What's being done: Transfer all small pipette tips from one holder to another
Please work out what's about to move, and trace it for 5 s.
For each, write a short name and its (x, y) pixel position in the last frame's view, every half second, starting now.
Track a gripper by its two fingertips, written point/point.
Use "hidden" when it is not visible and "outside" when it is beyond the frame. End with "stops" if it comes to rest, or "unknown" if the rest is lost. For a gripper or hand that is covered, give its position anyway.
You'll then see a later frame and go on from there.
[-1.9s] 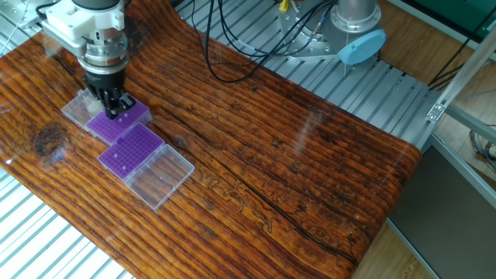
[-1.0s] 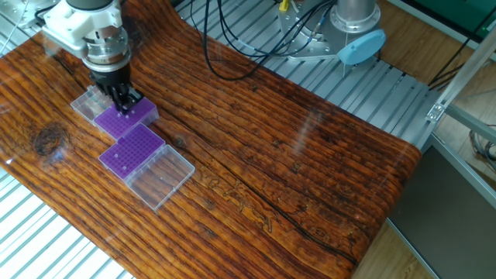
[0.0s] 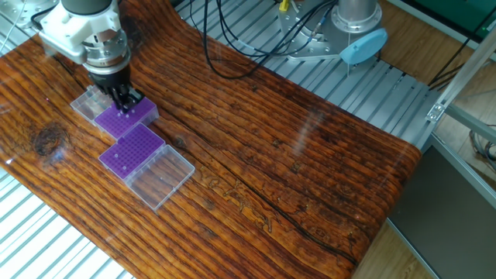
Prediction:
black robot gripper: (123, 112)/(127, 110) (123, 116)/(127, 114) (122, 123)/(126, 121) (119, 133)/(124, 130) (117, 140)/(122, 138) (116, 144)/(121, 142) (115, 148)/(120, 146) (114, 152)/(118, 150) (112, 154)/(117, 152) (113, 157)/(117, 155) (113, 160)/(118, 157)

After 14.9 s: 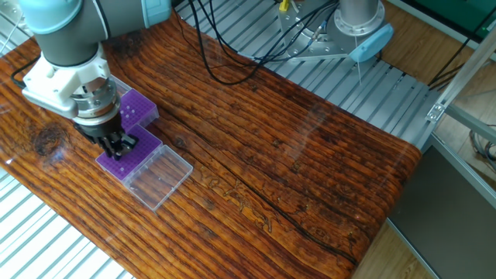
black robot gripper: (115, 160)/(120, 158) (117, 161)/(122, 159) (117, 161)/(122, 159) (115, 162)/(120, 159) (114, 162)/(119, 160) (114, 162)/(119, 160) (112, 161)/(117, 160) (111, 162)/(115, 160) (109, 160)/(112, 159) (107, 156)/(110, 154) (105, 151)/(108, 150)

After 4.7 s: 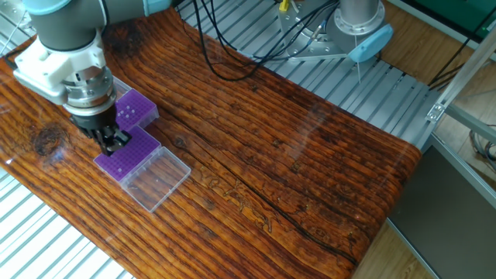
small clear pipette tip: (108, 155) (105, 149) (102, 143) (105, 128) (110, 120) (115, 118) (118, 118) stops
black robot gripper: (106, 155)/(110, 153) (103, 149)/(107, 147) (101, 143)/(105, 141) (103, 128)/(107, 126) (109, 119)/(113, 117) (113, 117)/(117, 116) (116, 117)/(120, 116) (118, 118)/(122, 116) stops

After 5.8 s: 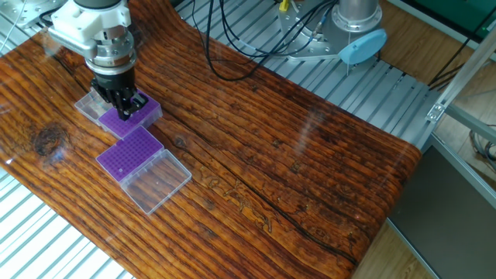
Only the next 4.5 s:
black robot gripper: (123, 119)/(127, 118) (126, 119)/(130, 117) (127, 119)/(131, 117) (127, 120)/(131, 118) (126, 129)/(130, 126) (119, 145)/(123, 143) (116, 158)/(121, 156) (116, 166)/(121, 164) (117, 171)/(122, 169) (118, 173)/(123, 170)

